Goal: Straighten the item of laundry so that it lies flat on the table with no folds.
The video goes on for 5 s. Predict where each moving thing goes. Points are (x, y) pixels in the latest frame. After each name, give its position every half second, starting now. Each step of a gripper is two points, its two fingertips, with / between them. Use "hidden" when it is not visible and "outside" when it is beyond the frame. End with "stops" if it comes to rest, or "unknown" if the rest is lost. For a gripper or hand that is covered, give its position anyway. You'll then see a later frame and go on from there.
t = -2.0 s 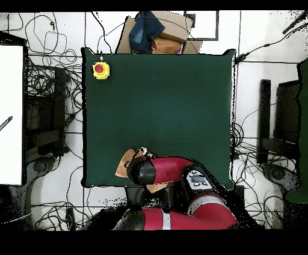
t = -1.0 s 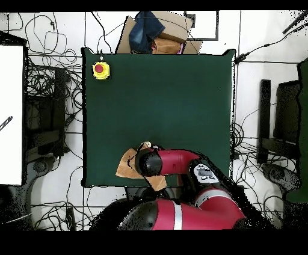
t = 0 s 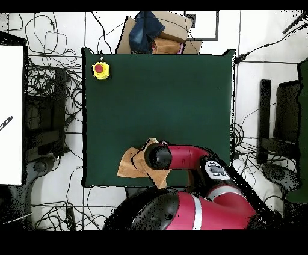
orange-brown towel: (146, 163) (147, 161) (148, 159) (149, 157) (151, 155) (152, 153) (154, 150) (156, 148) (159, 141) (164, 131) (165, 128)
gripper: (158, 148)/(158, 148) (159, 144)/(159, 144) (161, 142)/(161, 142) (161, 139)/(161, 139) (163, 136)/(163, 136) (164, 132)/(164, 132) (167, 129)/(167, 129) (168, 127)/(168, 127) (171, 131)/(171, 131) (172, 128)/(172, 128) (170, 128)/(170, 127)

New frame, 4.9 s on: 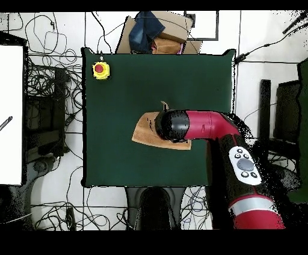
gripper: (170, 128)/(170, 127) (169, 126)/(169, 126) (168, 127)/(168, 127) (168, 127)/(168, 127) (168, 127)/(168, 127) (165, 130)/(171, 123) (162, 130)/(168, 123) (167, 132)/(173, 125) (168, 134)/(175, 127) (167, 133)/(174, 126) (165, 134)/(172, 126)

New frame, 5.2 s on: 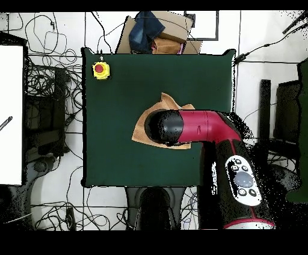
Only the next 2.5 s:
gripper: (165, 134)/(172, 126) (167, 134)/(174, 127) (170, 134)/(177, 127) (171, 136)/(177, 128) stops

